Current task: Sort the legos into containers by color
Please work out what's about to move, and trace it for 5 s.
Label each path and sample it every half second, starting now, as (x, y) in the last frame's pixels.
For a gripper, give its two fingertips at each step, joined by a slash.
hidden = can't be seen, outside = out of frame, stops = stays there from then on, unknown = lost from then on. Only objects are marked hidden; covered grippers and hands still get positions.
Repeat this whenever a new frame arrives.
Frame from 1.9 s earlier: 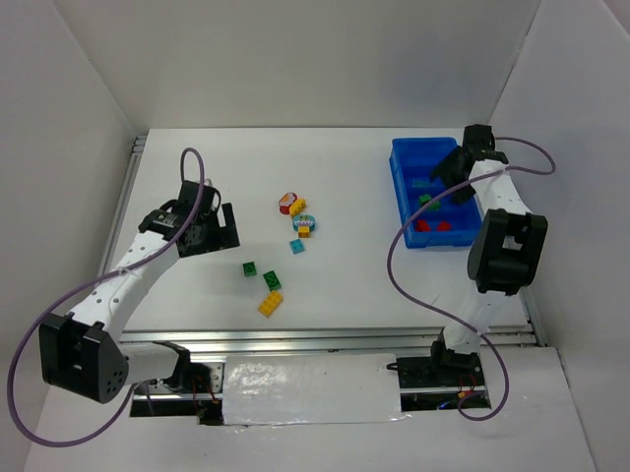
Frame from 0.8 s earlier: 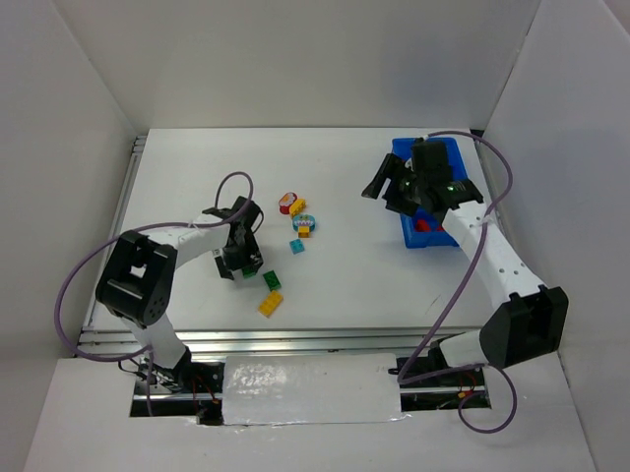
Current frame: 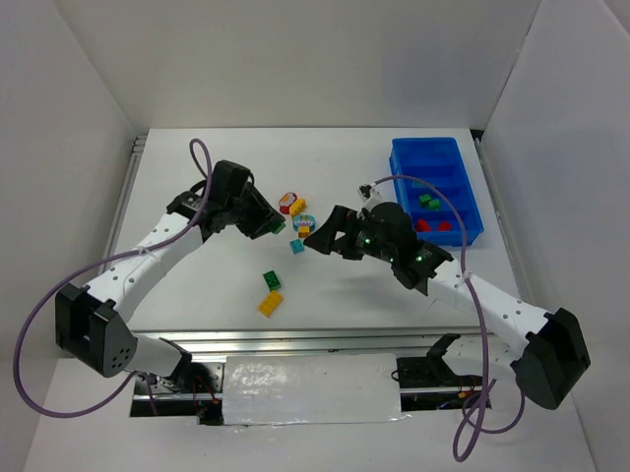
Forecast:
small green square brick: (278, 227) hidden (312, 219) (361, 208) (426, 193) hidden hidden hidden (452, 207) stops
green rectangular brick: (272, 280) (272, 280) (272, 280) (272, 280) (272, 280) (272, 280) (272, 280) (276, 281) (296, 254) (320, 241) (332, 239)
robot's left gripper: (273, 228)/(283, 219) (301, 233)/(309, 222) (298, 235)/(320, 209) (240, 225)/(267, 204) (229, 259)/(259, 246) (239, 270)/(270, 261) (248, 279)/(278, 268) (269, 277)/(282, 272) (291, 245)/(303, 239) (320, 233)/(332, 227) (317, 236)/(340, 223)
robot's right gripper: (306, 239)/(328, 244) (297, 230)/(312, 232) (301, 225)/(307, 225) (404, 197)/(411, 202) (437, 182)/(450, 195) (417, 174)/(437, 193) (376, 215)/(399, 230) (379, 215)/(402, 230) (360, 236)/(378, 249) (328, 236)/(343, 242) (323, 236)/(328, 238)

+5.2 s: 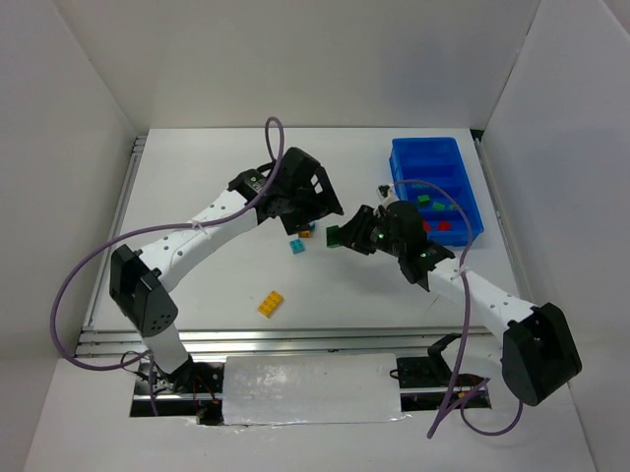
green rectangular brick: (334, 237) (422, 207) (438, 199) (440, 200) hidden hidden (440, 200) stops
long yellow brick: (271, 303) (271, 303) (271, 303) (270, 303) (268, 303) (320, 277) hidden hidden (435, 223) (446, 220) (448, 220)
robot's left gripper: (309, 227)/(339, 211) (247, 231)/(282, 222) (245, 266)/(279, 264) (256, 290)/(287, 293) (261, 307)/(273, 309) (316, 278)/(326, 284) (337, 271)/(345, 278) (320, 255)/(346, 270) (263, 255)/(297, 265) (230, 265)/(265, 272) (225, 264)/(260, 269)
robot's right gripper: (332, 234)/(337, 236) (436, 200)/(441, 206) (441, 179)/(459, 203) (400, 187)/(422, 208) (394, 203)/(416, 221) (354, 236)/(371, 252) (334, 259)/(341, 264) (349, 252)/(355, 256) (439, 214)/(444, 220) (452, 212)/(457, 219) (456, 209)/(460, 216)

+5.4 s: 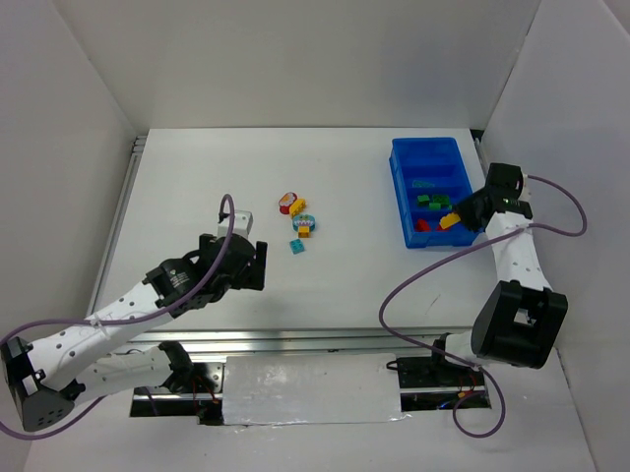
long yellow brick: (450, 220) (449, 208) (446, 185) (443, 168) (442, 160) (442, 160) (442, 158) (440, 152) (438, 147) (427, 151) (421, 160)
robot's left gripper: (225, 264)/(261, 270) (226, 264)/(261, 270) (222, 262)/(258, 266) (221, 261)/(257, 265) (224, 261)/(260, 264) (230, 256)/(266, 258) (236, 250)/(272, 253) stops
robot's right gripper: (456, 212)/(460, 219) (452, 206)/(456, 213) (452, 171)/(455, 178) (448, 154)/(451, 161) (445, 153)/(448, 160) (445, 152)/(448, 159) (445, 153)/(448, 160) (443, 157)/(445, 163) (441, 141)/(442, 148) (436, 132)/(437, 139) (432, 124)/(437, 140)

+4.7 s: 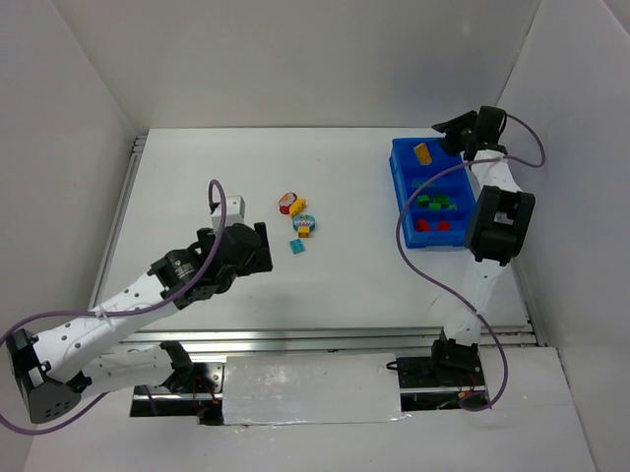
small teal square brick: (296, 246) (296, 246) (296, 246) hidden hidden hidden (293, 242) hidden (438, 166) stops
robot's left gripper: (231, 255)/(267, 252) (245, 240)/(281, 238) (201, 232)/(234, 214) (185, 249)/(218, 232) (192, 255)/(226, 242) (196, 254)/(231, 243) (199, 253)/(234, 244) (193, 259)/(228, 250) (192, 255)/(228, 249) stops
robot's right gripper: (433, 127)/(437, 140) (414, 125)/(424, 142) (307, 187)/(330, 191) (294, 245)/(315, 242) (287, 250)/(306, 245) (285, 243)/(301, 240) (287, 248)/(297, 246) (382, 150)/(392, 155) (436, 164)/(444, 171) stops

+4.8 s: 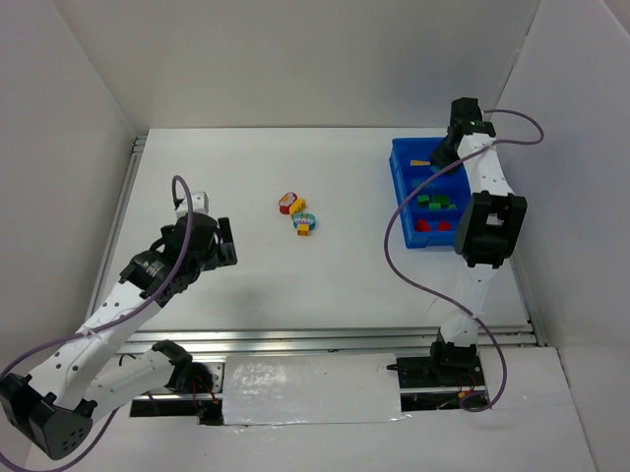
small teal square brick: (435, 167) (433, 169) (431, 170) (428, 177) (421, 178) stops
rounded teal printed brick: (304, 220) (304, 220) (304, 220) (304, 220) (304, 220) (304, 220) (304, 220) hidden hidden (308, 233) (304, 233)
small yellow square brick: (303, 230) (303, 230) (303, 230) (303, 230) (303, 230) (303, 230) (303, 230) (303, 230) (305, 229) (309, 238) (307, 244)
robot's left gripper: (194, 253)/(230, 248) (192, 252)/(228, 247) (191, 251)/(227, 246) (188, 251)/(224, 245) (188, 251)/(224, 244) (188, 251)/(224, 244) (193, 250)/(228, 244) (193, 250)/(229, 244) (194, 250)/(230, 244) (200, 251)/(235, 247) (248, 226)/(280, 223)
robot's right gripper: (435, 166)/(443, 173) (432, 168)/(440, 175) (431, 168)/(438, 175) (429, 171)/(438, 179) (418, 154)/(436, 168) (297, 192)/(326, 197) (300, 220)/(320, 223) (297, 230)/(317, 232) (300, 229)/(314, 230) (303, 236)/(313, 236) (298, 241)/(306, 237)

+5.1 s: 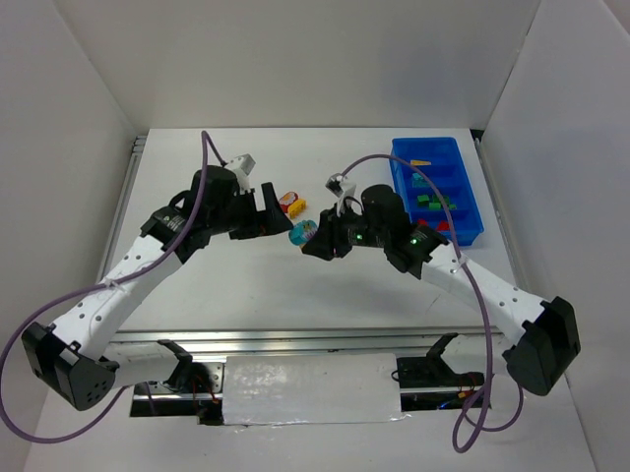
rounded teal printed brick: (303, 233) (310, 238) (311, 241) (318, 236) (323, 239) (325, 237) (325, 235) (312, 213) (295, 204) (273, 219) (265, 235)
small yellow square brick: (306, 245) hidden hidden (325, 248) (330, 254) (333, 253) (332, 251) (328, 253) hidden hidden hidden
robot's left gripper: (263, 229)/(292, 225) (290, 239)/(311, 235) (306, 248)/(317, 246) (310, 243)/(319, 242) (318, 242)/(322, 247) (321, 240)/(323, 246) (322, 238)/(324, 245) (310, 224)/(316, 227) (289, 204)/(297, 206) (264, 222)/(273, 225) (259, 238)/(269, 241)
robot's right gripper: (302, 249)/(309, 244) (309, 254)/(316, 248) (310, 260)/(316, 253) (320, 258)/(333, 242) (337, 254)/(334, 243) (332, 259)/(326, 249) (329, 255)/(326, 250) (326, 258)/(324, 252) (345, 192)/(353, 195) (425, 145)/(433, 153) (422, 144)/(430, 150)

